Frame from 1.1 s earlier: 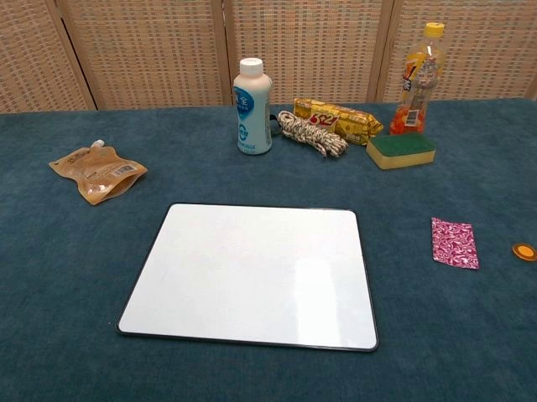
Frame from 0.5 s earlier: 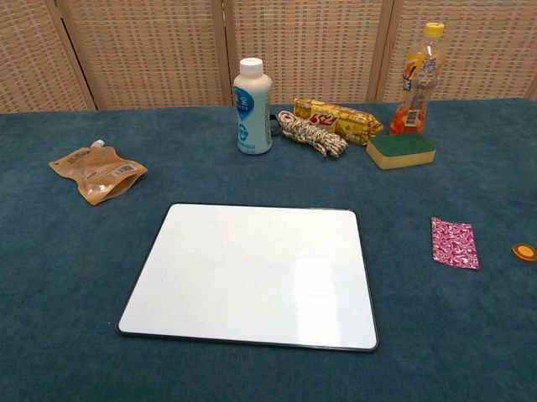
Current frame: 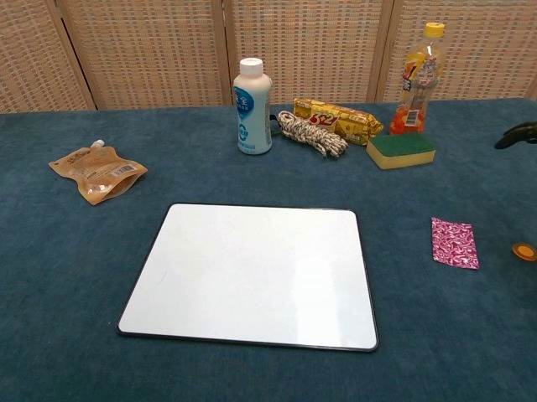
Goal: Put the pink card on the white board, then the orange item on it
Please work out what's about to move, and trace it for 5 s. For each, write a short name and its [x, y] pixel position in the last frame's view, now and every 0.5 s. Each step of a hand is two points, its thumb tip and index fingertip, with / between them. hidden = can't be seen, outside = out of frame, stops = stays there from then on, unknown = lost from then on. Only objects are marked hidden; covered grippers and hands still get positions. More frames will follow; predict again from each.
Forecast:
pink patterned card: [454, 244] [454, 244] [454, 244] [454, 244] [454, 244] [451, 242] [416, 207] [336, 209] [310, 241] [310, 259] [310, 259]
robot hand: [535, 218]/[497, 147] [474, 254]/[441, 191] [452, 263]/[427, 201] [461, 271]/[434, 210] [458, 273]/[435, 217] [459, 268]/[438, 216] [427, 228]/[408, 185] [344, 232]/[326, 188] [330, 263]/[305, 198] [387, 234]/[356, 162] [480, 238]/[465, 211]

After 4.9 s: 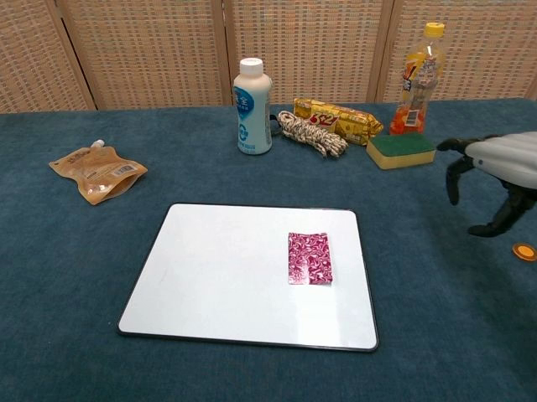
orange round magnet: [525, 251] [525, 251] [525, 251] [525, 251] [525, 251] [525, 252] [519, 255] [451, 214] [374, 222] [326, 240] [317, 248]
robot hand: [470, 230]/[454, 203] [513, 260]/[499, 238] [522, 261]/[508, 238] [535, 263]/[518, 237] [535, 265]/[516, 241] [533, 264]/[519, 244] [526, 265]/[514, 245] [456, 224]/[446, 204] [377, 235]/[372, 214] [330, 254]/[326, 232] [321, 261]/[316, 239]

